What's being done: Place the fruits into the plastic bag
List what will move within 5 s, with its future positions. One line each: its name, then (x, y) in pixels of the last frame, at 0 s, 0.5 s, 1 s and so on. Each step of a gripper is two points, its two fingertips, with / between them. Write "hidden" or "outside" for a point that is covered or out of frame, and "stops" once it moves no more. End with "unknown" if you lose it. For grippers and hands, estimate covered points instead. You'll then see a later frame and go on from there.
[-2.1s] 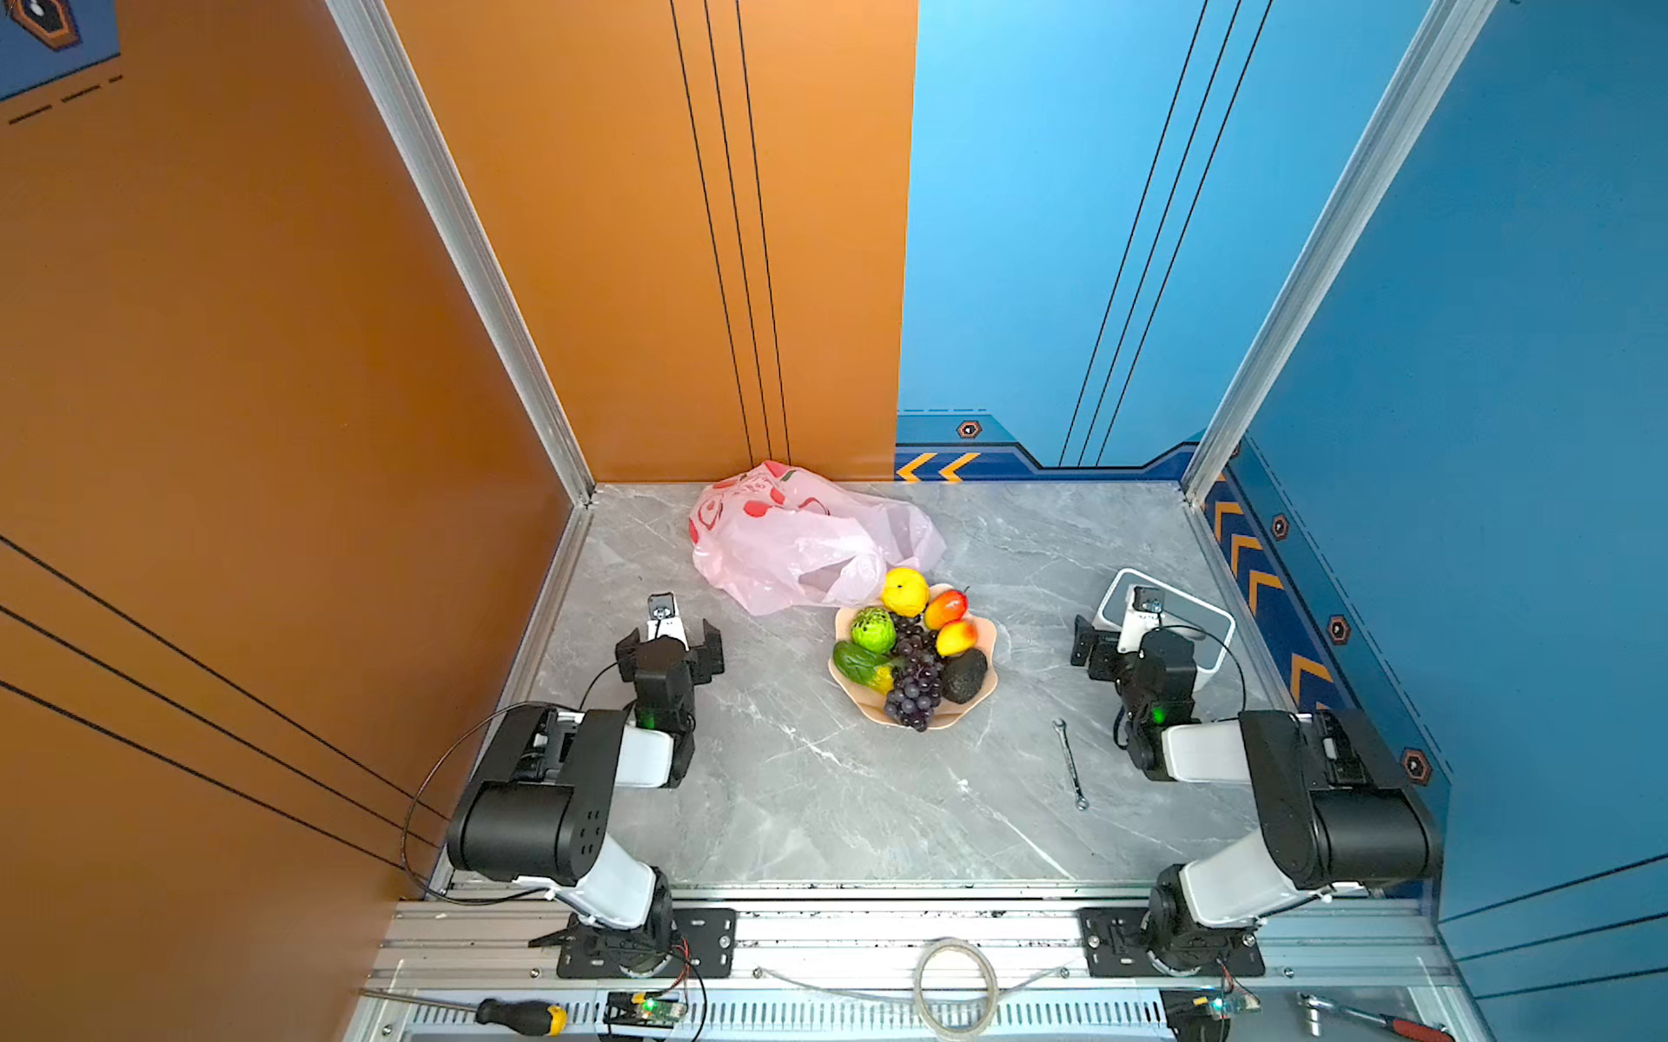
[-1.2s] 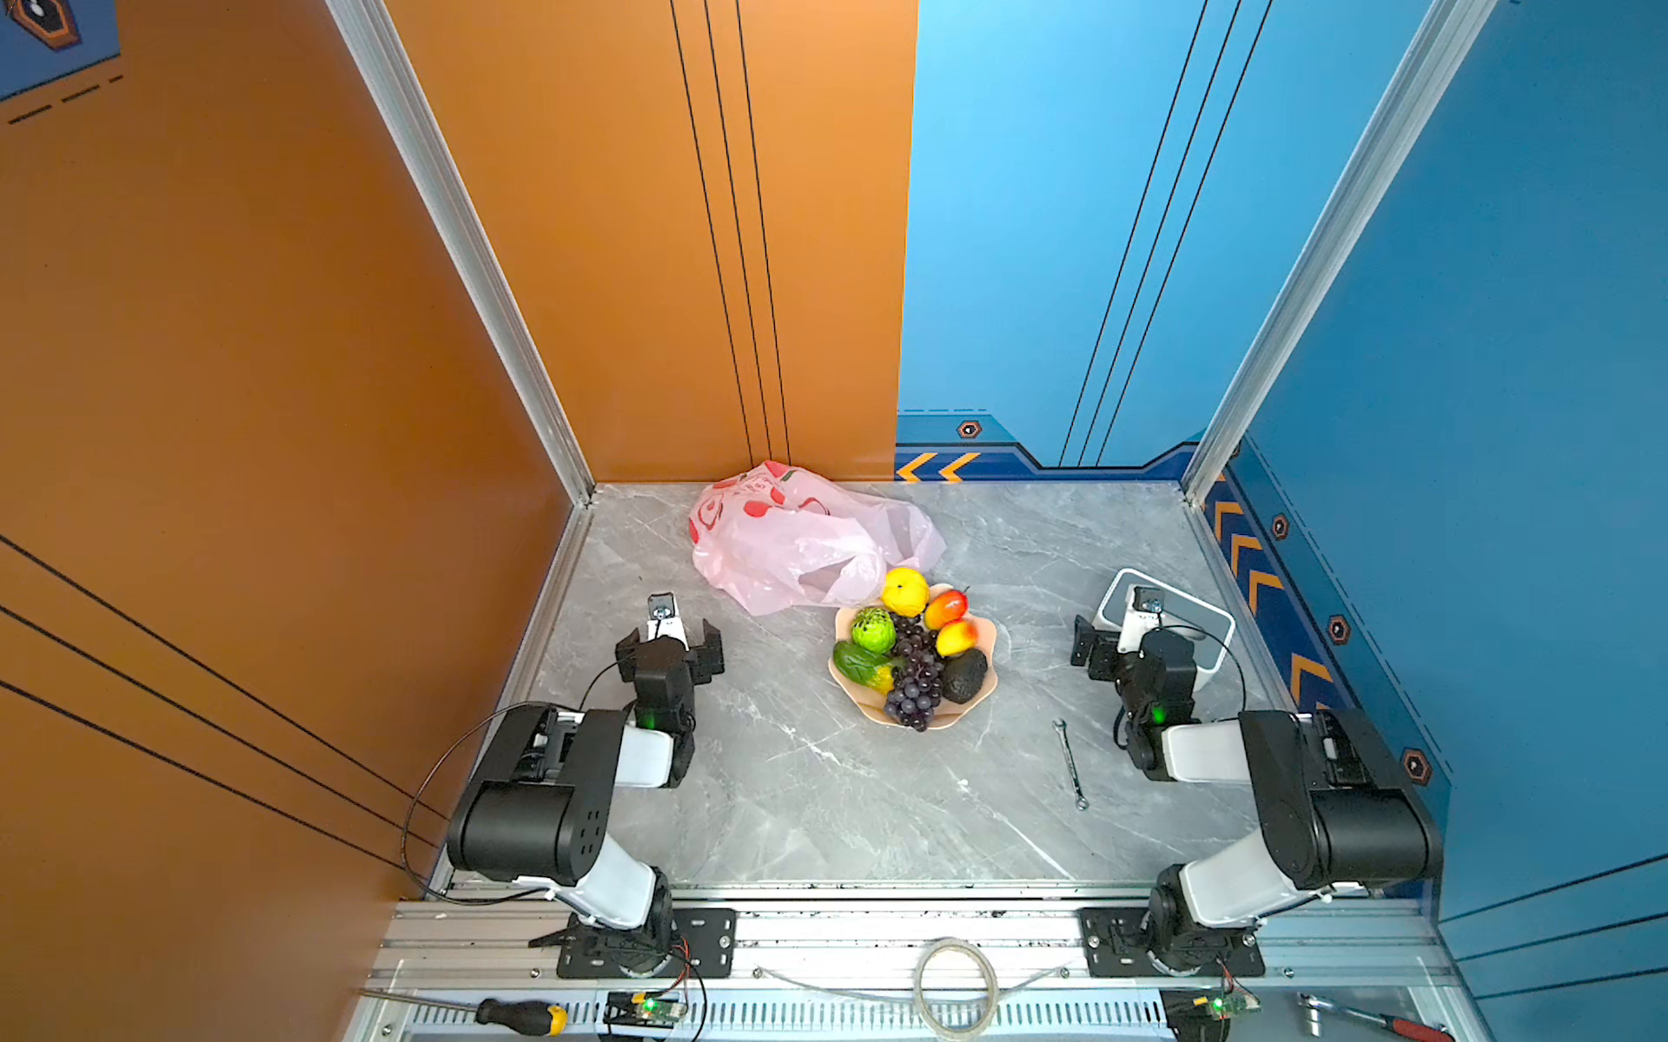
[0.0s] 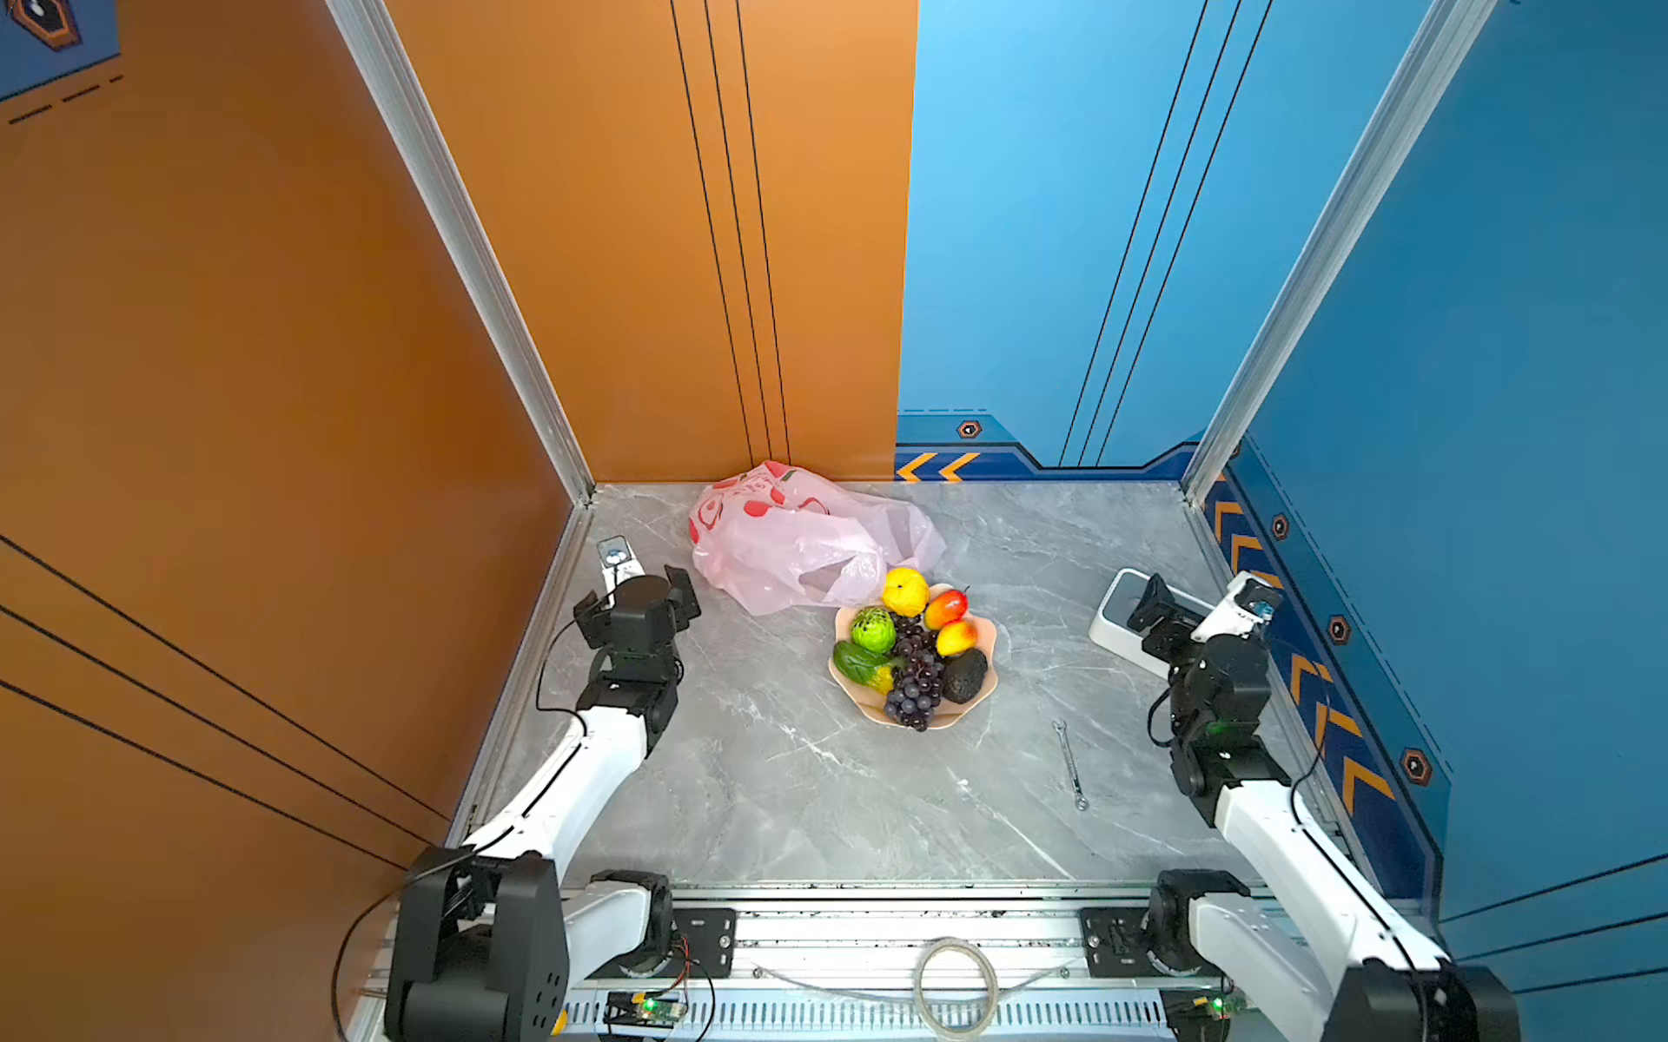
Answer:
robot's left gripper: (597, 592)/(665, 569) (624, 624)/(689, 596) (693, 671)/(747, 647) (700, 682)/(754, 653) (723, 606)/(780, 583) (811, 560)/(871, 550) (827, 566)/(887, 549) (841, 562)/(897, 540) (858, 548)/(910, 527) (876, 528)/(919, 511) (890, 513)/(902, 507)
robot's right gripper: (1158, 579)/(1225, 612) (1127, 602)/(1182, 636) (1064, 673)/(1112, 701) (1034, 662)/(1082, 690) (1019, 654)/(1066, 680) stops

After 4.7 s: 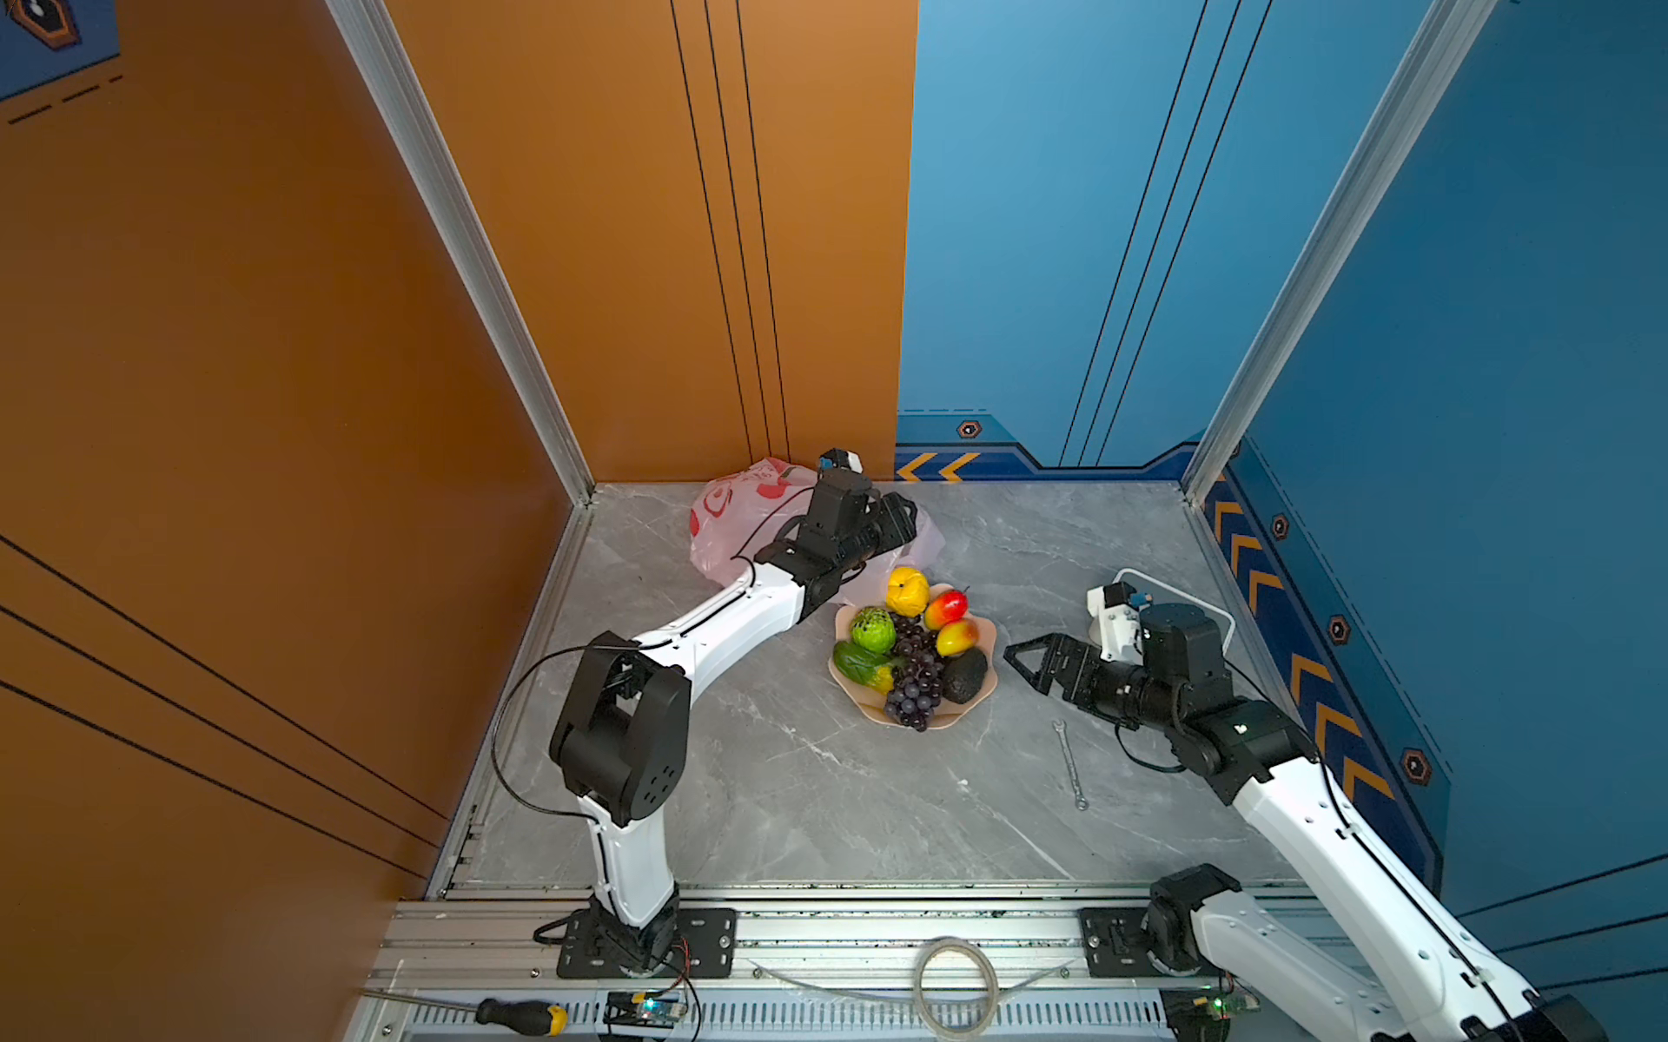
pink plastic bag: (805, 537) (808, 531) (817, 514) (827, 552) (814, 573) (809, 578) stops
robot's left gripper: (883, 517)/(916, 503) (890, 506)/(891, 506) (839, 464)/(840, 464) (822, 520)/(823, 520) (816, 550)/(817, 549) (812, 558)/(812, 557) (809, 558)/(810, 558) (799, 569)/(809, 544) (825, 569)/(833, 549) (828, 554)/(828, 554) (821, 564)/(821, 564)
robot's right gripper: (1009, 654)/(1055, 676) (1010, 656)/(1057, 677) (1006, 658)/(1053, 679) (986, 601)/(1032, 619) (855, 594)/(894, 578) (818, 615)/(850, 596) (810, 599)/(829, 586) (809, 593)/(811, 592) (800, 611)/(802, 609) (805, 622)/(855, 586) (880, 571)/(944, 535)

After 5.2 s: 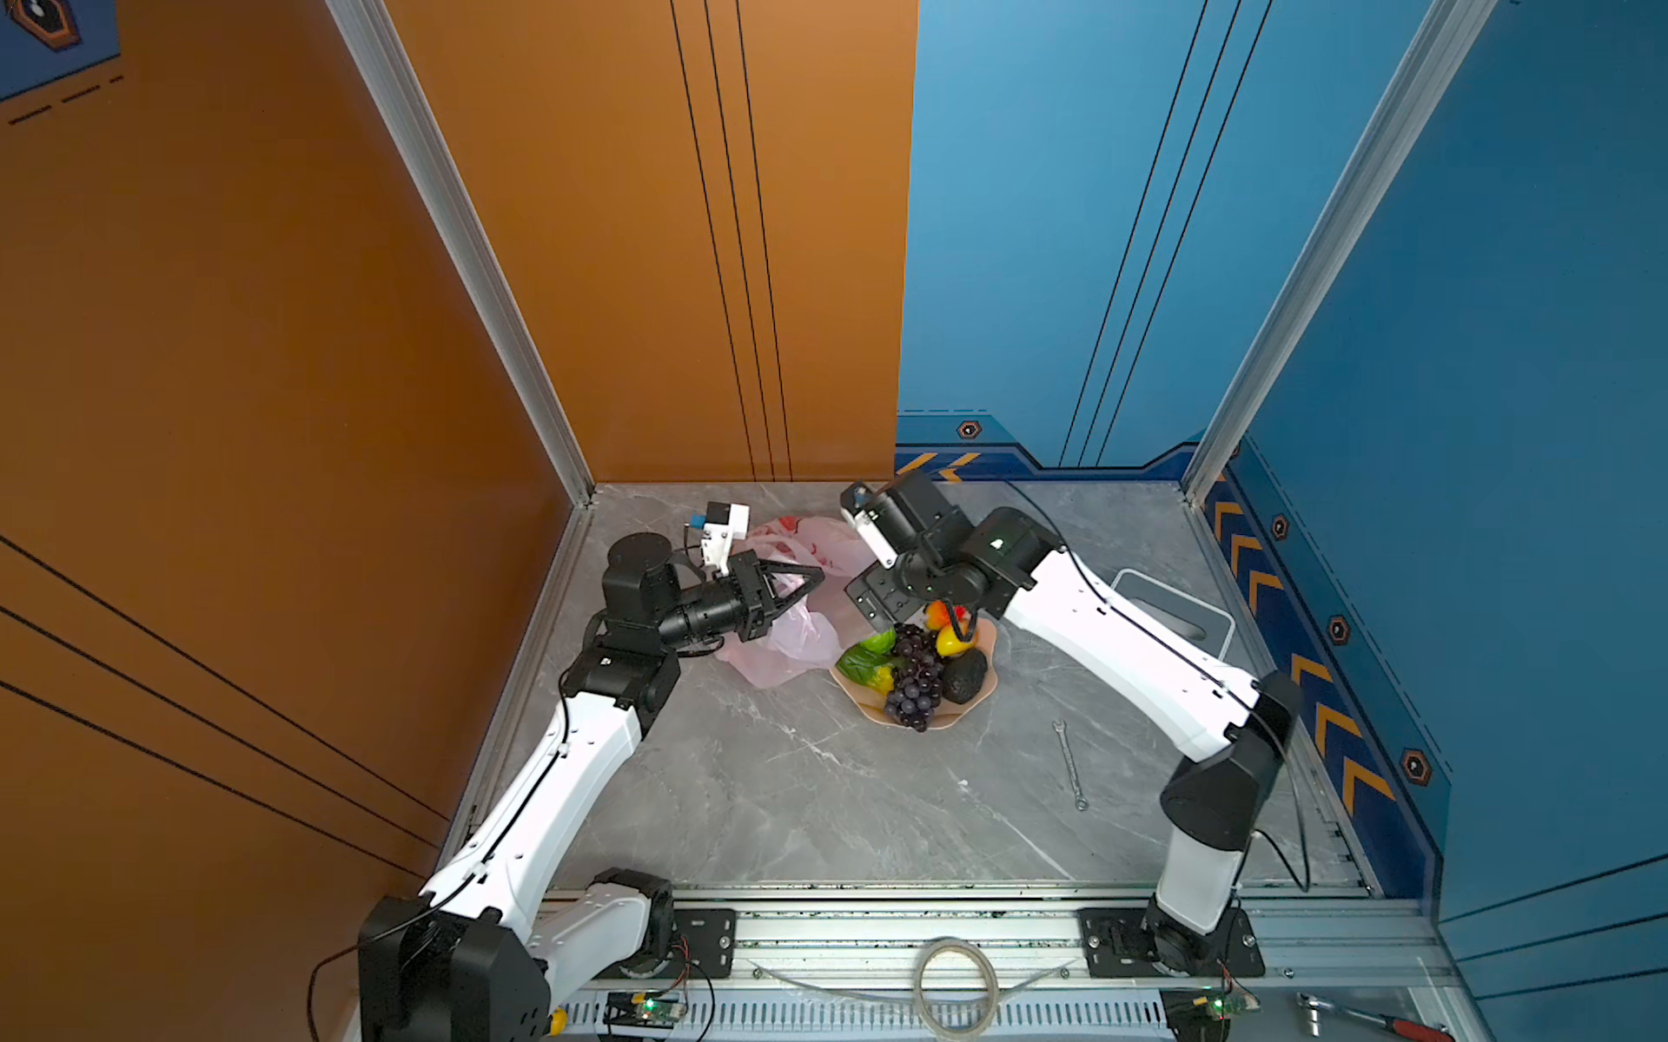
pink plastic bag: (800, 591) (795, 599) (800, 591) (813, 589) (792, 604) (784, 607) (792, 604) (811, 596) (844, 591) (816, 577) (740, 471)
robot's left gripper: (820, 574)/(820, 573) (811, 586)/(812, 586) (801, 593)/(801, 592) (791, 587)/(792, 586) (791, 583)/(791, 583) (789, 578)/(789, 578) (780, 576)/(780, 575) (774, 574)/(774, 574) (771, 582)/(772, 582) (728, 567)/(728, 567) (612, 426)/(613, 426)
robot's right gripper: (862, 597)/(918, 549) (873, 605)/(908, 542) (890, 540)/(932, 482) (912, 544)/(967, 499) (882, 594)/(933, 538) (885, 627)/(925, 567) (911, 602)/(947, 547) (955, 557)/(975, 536) (962, 544)/(965, 544) (915, 493)/(917, 493) (891, 388)/(892, 386)

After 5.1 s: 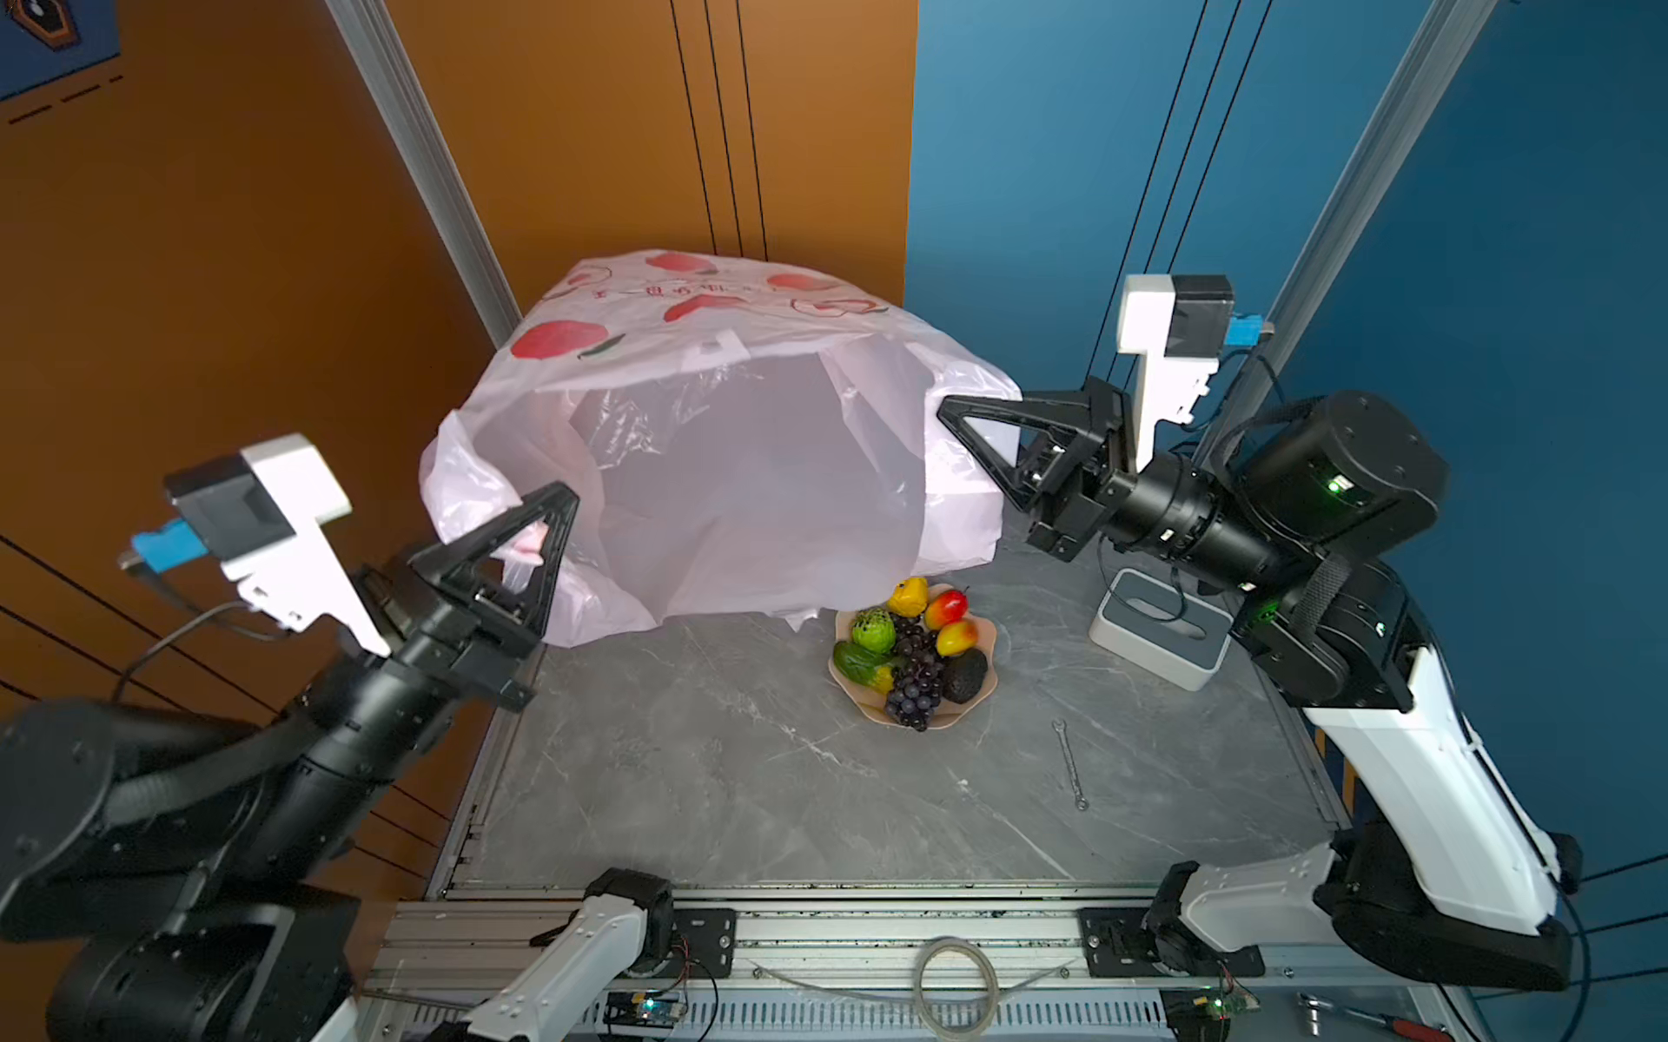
pink plastic bag: (722, 443) (691, 547) (760, 678) (742, 637) (742, 529) (771, 432) (787, 562) (736, 661) (757, 678) (765, 680) (773, 666)
robot's left gripper: (582, 488)/(582, 488) (713, 695)/(714, 695) (700, 672)/(701, 672) (721, 616)/(721, 616) (761, 381)/(762, 381) (740, 466)/(741, 466) (751, 495)/(752, 496) (750, 516)/(751, 517) (764, 526)/(765, 526) (765, 527)/(766, 527) (752, 525)/(753, 525)
robot's right gripper: (927, 406)/(928, 403) (841, 662)/(843, 661) (826, 600)/(827, 599) (805, 534)/(807, 533) (757, 381)/(759, 380) (901, 379)/(962, 348) (897, 553)/(943, 538) (876, 618)/(941, 595) (914, 610)/(980, 595) (933, 701)/(989, 692) (933, 681)/(934, 681)

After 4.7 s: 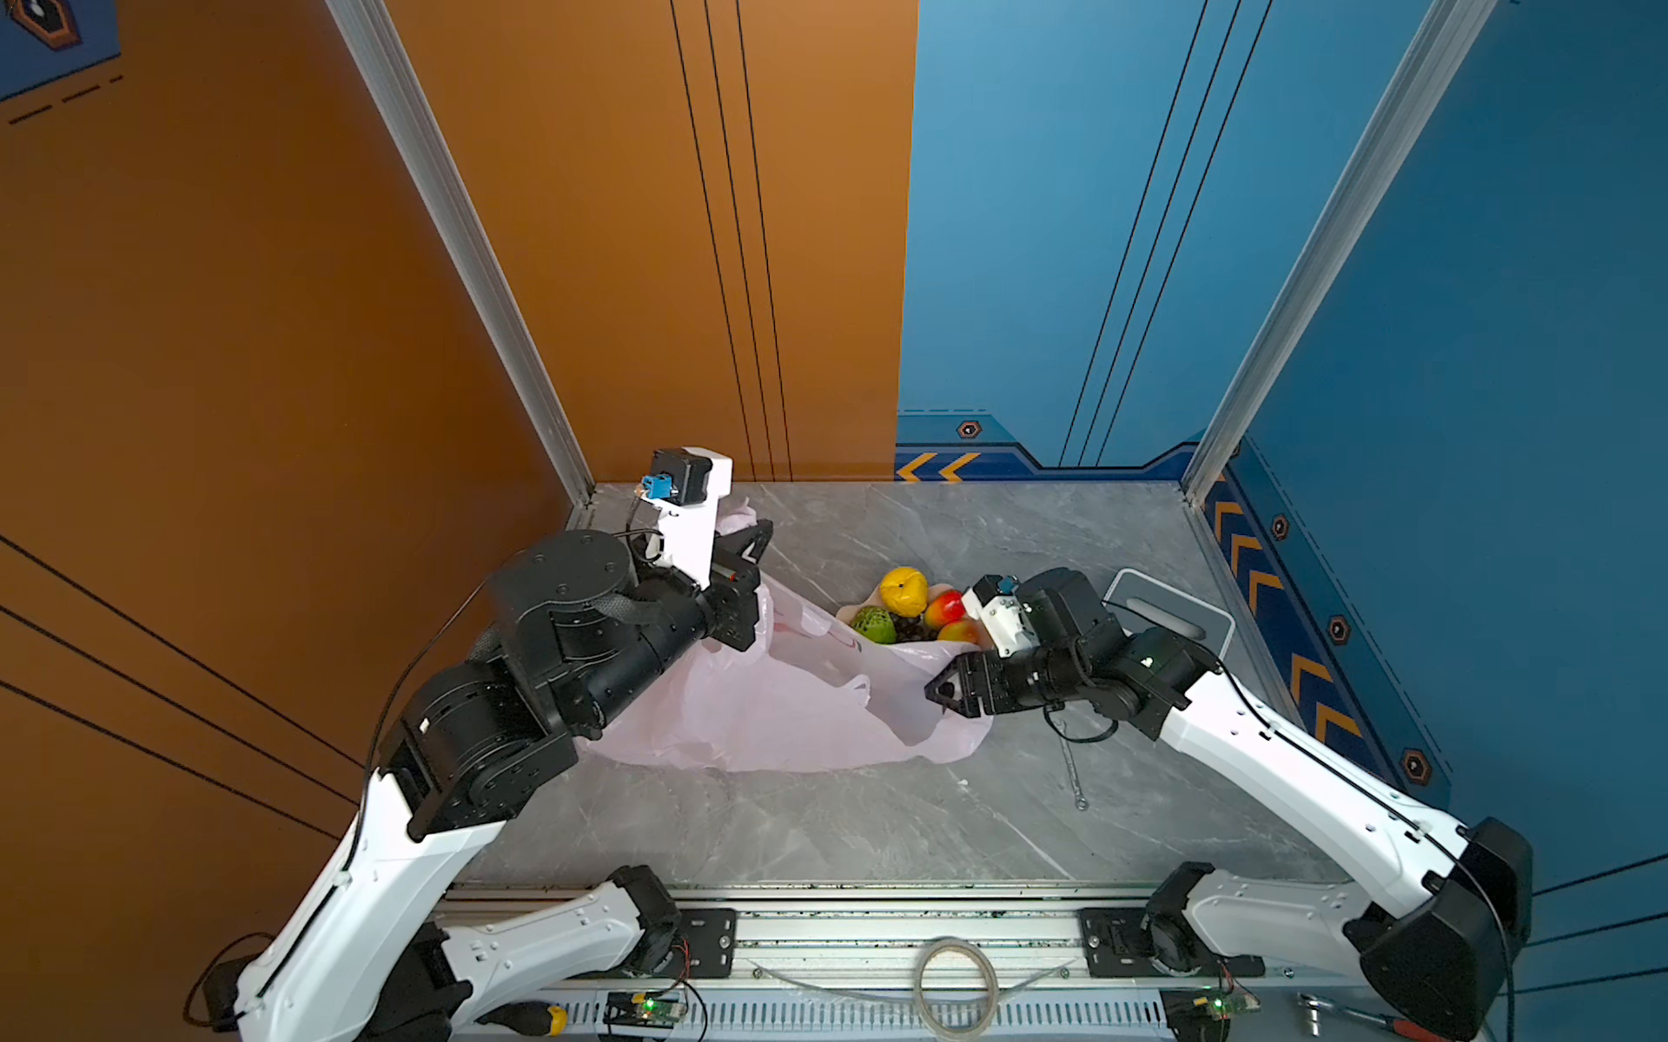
pink plastic bag: (766, 677) (778, 658) (767, 588) (719, 455) (692, 555) (705, 626) (711, 636) stops
robot's left gripper: (764, 527)/(765, 527) (743, 520)/(744, 521) (706, 474)/(707, 474) (679, 501)/(680, 501) (693, 658)/(693, 657) (704, 707)/(704, 707) (732, 698)/(733, 698) (747, 689)/(748, 688) stops
robot's right gripper: (930, 691)/(968, 688) (932, 663)/(933, 663) (831, 425)/(833, 426) (827, 385)/(828, 384) (813, 546)/(814, 545) (833, 560)/(834, 559) (846, 552)/(868, 551) (907, 554)/(963, 546) (935, 681)/(1004, 660) (915, 696)/(984, 680) (900, 701)/(964, 686)

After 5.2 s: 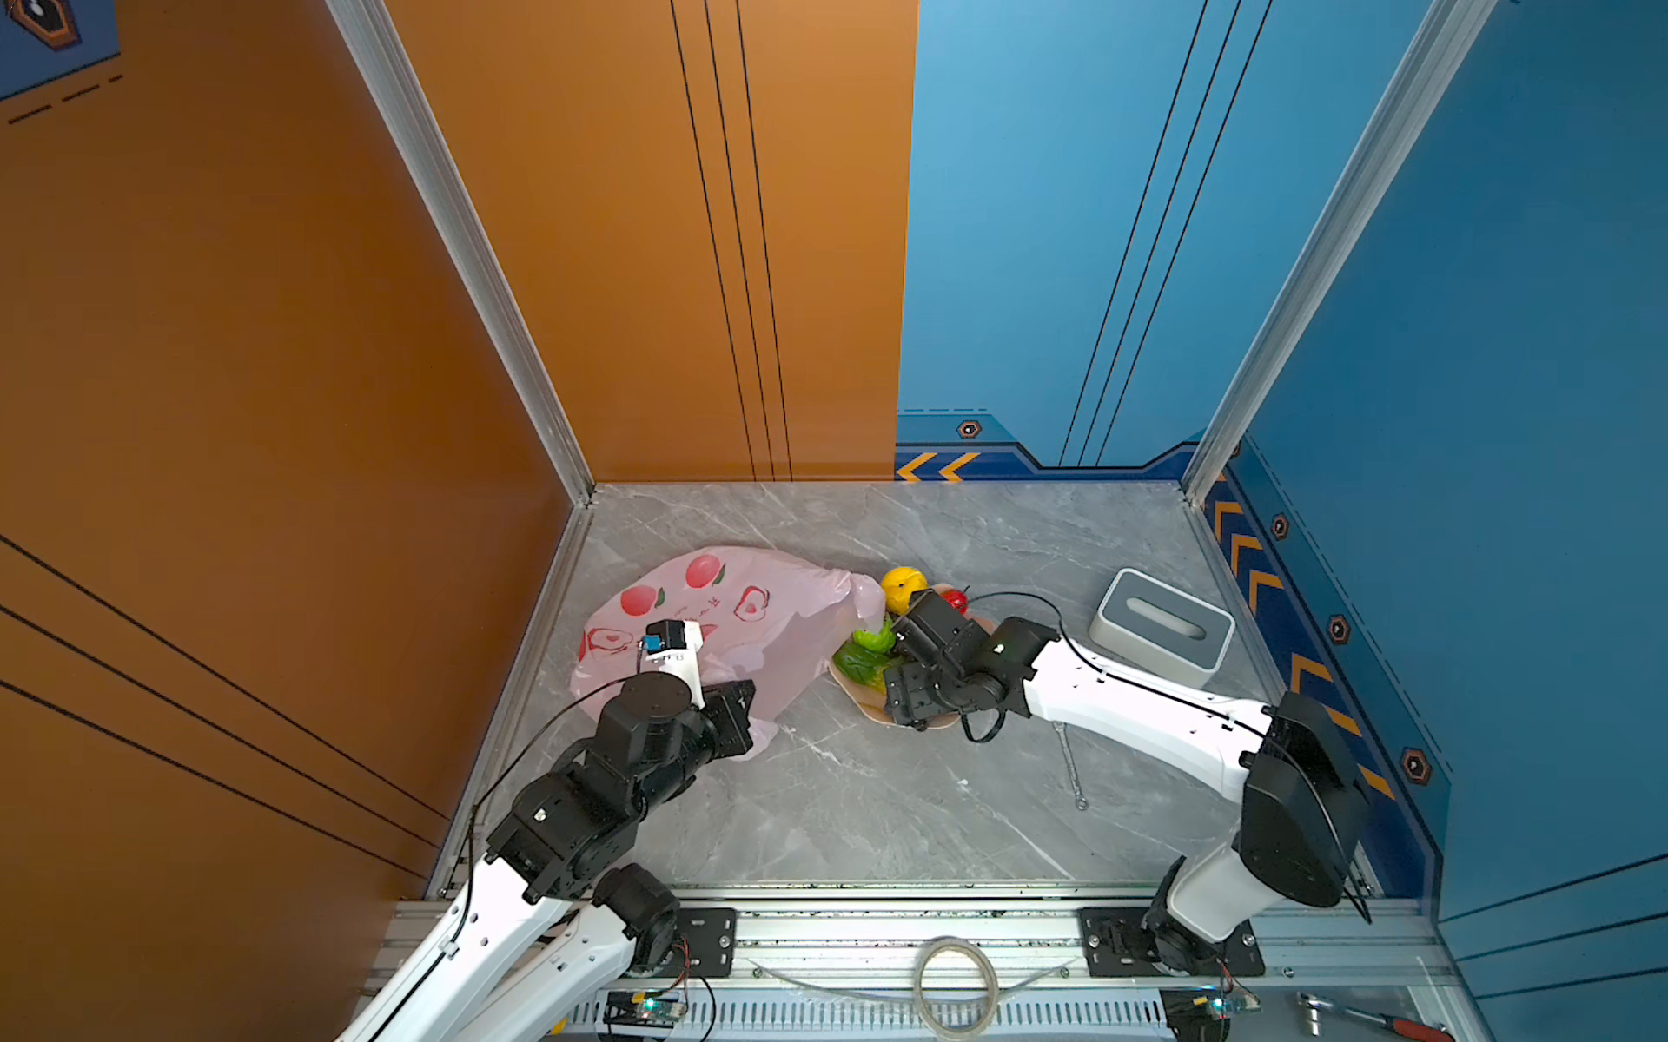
bunch of purple grapes with leaf: (915, 688) (915, 688) (915, 688) (917, 687) (920, 685) (922, 673) (942, 636) (939, 601) (902, 587) (846, 605) (808, 628)
robot's right gripper: (893, 697)/(954, 683) (884, 695)/(938, 682) (894, 688)/(928, 680) (899, 686)/(922, 680) (908, 678)/(927, 674) (913, 660)/(932, 657) (939, 614)/(959, 614) (940, 573)/(956, 577) (905, 546)/(918, 552) (826, 583)/(840, 586) (786, 614)/(800, 616)

